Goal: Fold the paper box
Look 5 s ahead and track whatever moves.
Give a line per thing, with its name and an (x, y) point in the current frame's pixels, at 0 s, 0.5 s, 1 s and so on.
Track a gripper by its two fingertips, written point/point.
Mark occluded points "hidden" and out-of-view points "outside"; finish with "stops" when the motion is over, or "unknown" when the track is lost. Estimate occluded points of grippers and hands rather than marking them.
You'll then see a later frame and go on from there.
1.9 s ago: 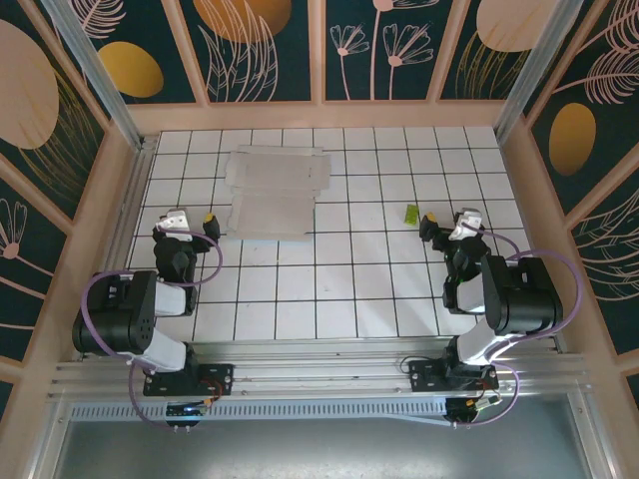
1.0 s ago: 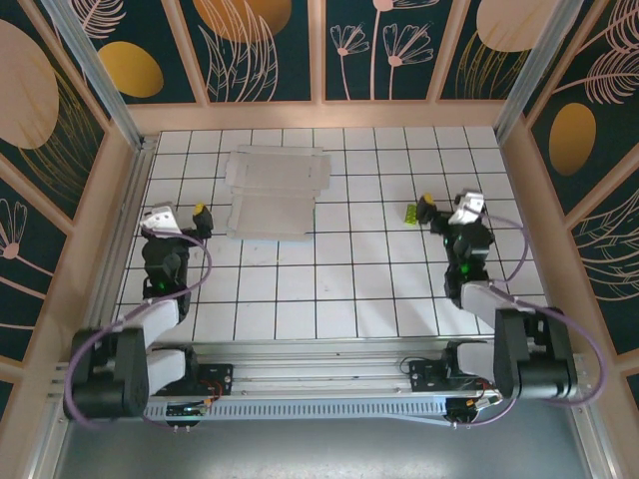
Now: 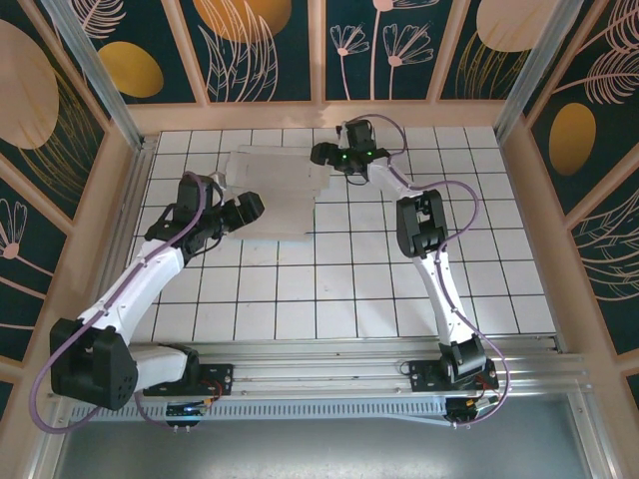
white and blue paper box: (276, 193) (284, 193) (293, 194) (299, 196) (302, 201) (308, 199) (314, 199) (317, 204) (321, 209) stops
robot's left gripper: (234, 216)/(258, 204) (229, 216)/(256, 203) (206, 174)/(236, 163) (251, 125)/(271, 149) (275, 141)/(283, 162) (275, 167)/(277, 170) (278, 162)/(278, 162) (298, 166)/(298, 166) (304, 169)/(304, 169) (304, 163)/(312, 182) (255, 149)/(276, 141)
robot's right gripper: (313, 157)/(332, 162) (313, 165)/(322, 168) (322, 171)/(322, 171) (348, 147)/(348, 146) (342, 154)/(343, 153) (344, 154)/(344, 153) (354, 132)/(373, 135) (336, 144)/(343, 165) (334, 158)/(337, 172) (338, 166)/(338, 167) (343, 167)/(343, 167)

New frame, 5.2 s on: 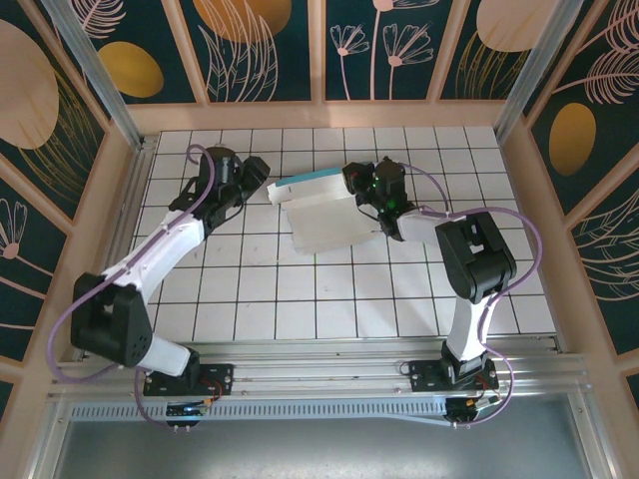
robot's left gripper: (250, 181)/(263, 167) (273, 180)/(282, 170) (281, 183)/(289, 174) (285, 183)/(292, 175) (285, 183)/(292, 177) (290, 180)/(294, 176) (288, 179)/(294, 173) (286, 181)/(291, 176) (292, 179)/(299, 172) (294, 177)/(298, 172) (280, 199)/(289, 194)

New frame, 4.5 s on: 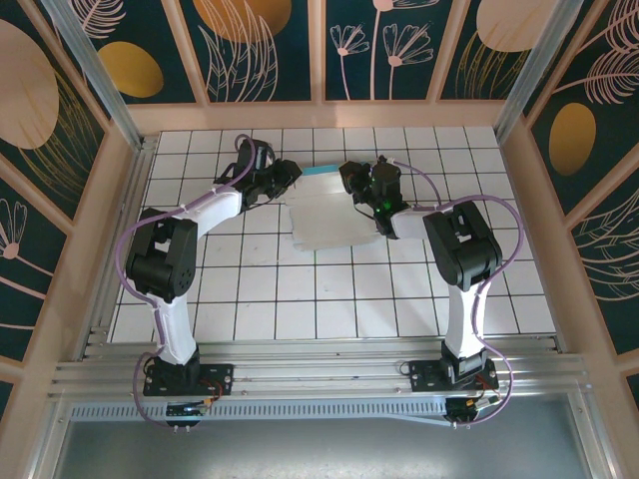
robot's left gripper: (294, 177)/(299, 172) (281, 200)/(290, 195) (283, 207)/(293, 202) (281, 197)/(294, 192) (280, 208)/(295, 204) (288, 200)/(302, 194) (295, 197)/(304, 193) (301, 198)/(305, 196) (314, 192)/(319, 190) (291, 192)/(303, 189) (295, 198)/(307, 195)
robot's right gripper: (340, 167)/(341, 168) (340, 167)/(340, 169) (340, 167)/(340, 168) (340, 167)/(340, 169) (343, 166)/(343, 167) (352, 154)/(351, 157) stops

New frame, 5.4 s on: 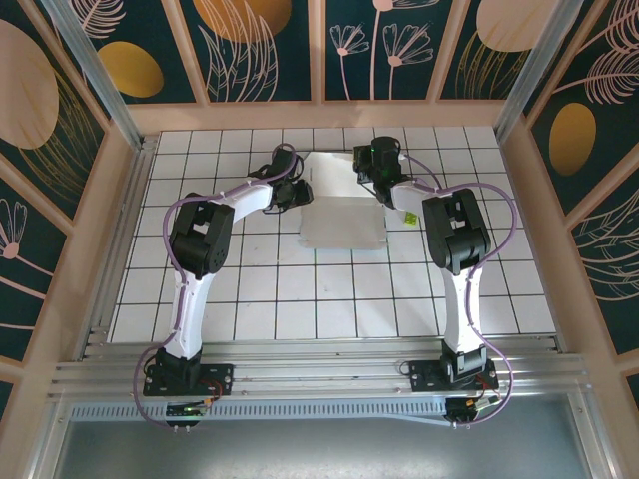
robot's left gripper: (301, 199)/(308, 197) (308, 196)/(310, 195) (310, 195)/(312, 195) (299, 195)/(311, 196) (272, 165)/(286, 166) (292, 172)/(300, 173) (299, 185)/(300, 186) (305, 185)/(305, 185) (307, 191)/(314, 192) (300, 180)/(318, 187) (251, 166)/(268, 171)
robot's right gripper: (356, 152)/(355, 154) (356, 152)/(355, 155) (357, 151)/(356, 154) (358, 153)/(358, 156) (357, 154)/(357, 156) (358, 151)/(358, 154) (357, 152)/(357, 155) (360, 155)/(360, 157) (360, 167)/(360, 169) stops

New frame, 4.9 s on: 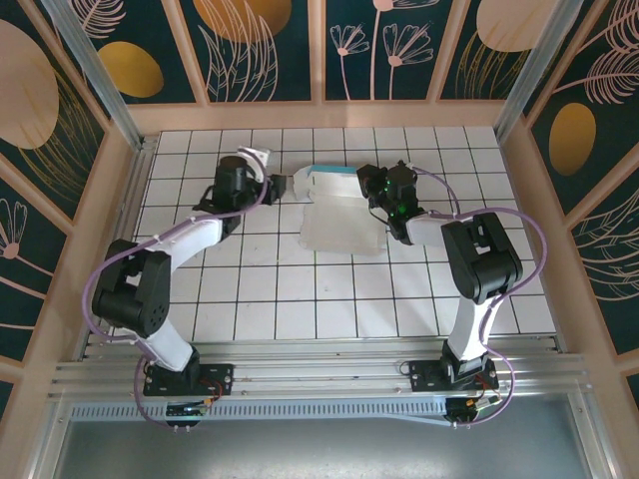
robot's left gripper: (265, 172)/(282, 177) (265, 162)/(278, 169) (289, 170)/(298, 179) (305, 178)/(313, 189) (312, 179)/(320, 190) (303, 173)/(320, 195) (279, 160)/(296, 180) (292, 166)/(304, 181) (305, 171)/(314, 183) (318, 176)/(326, 186) (309, 183)/(324, 201)

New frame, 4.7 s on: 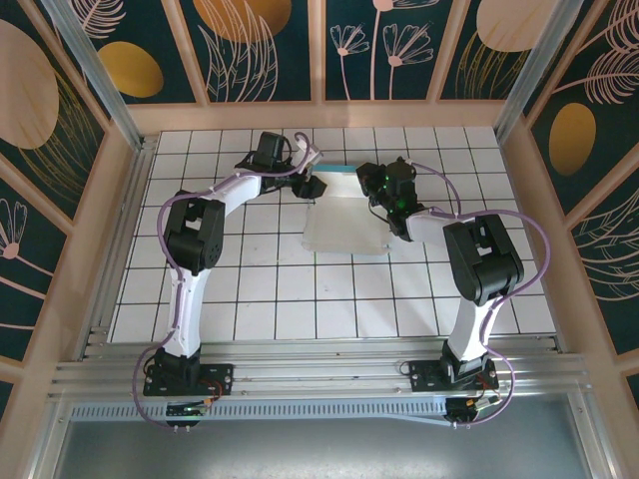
robot's left gripper: (317, 175)/(327, 187) (293, 174)/(309, 194) (294, 165)/(302, 193) (297, 177)/(300, 203) (300, 180)/(302, 197) (307, 182)/(308, 194) (311, 181)/(312, 195) (294, 176)/(298, 200) (287, 166)/(291, 187) (301, 174)/(303, 188) (307, 177)/(309, 190)

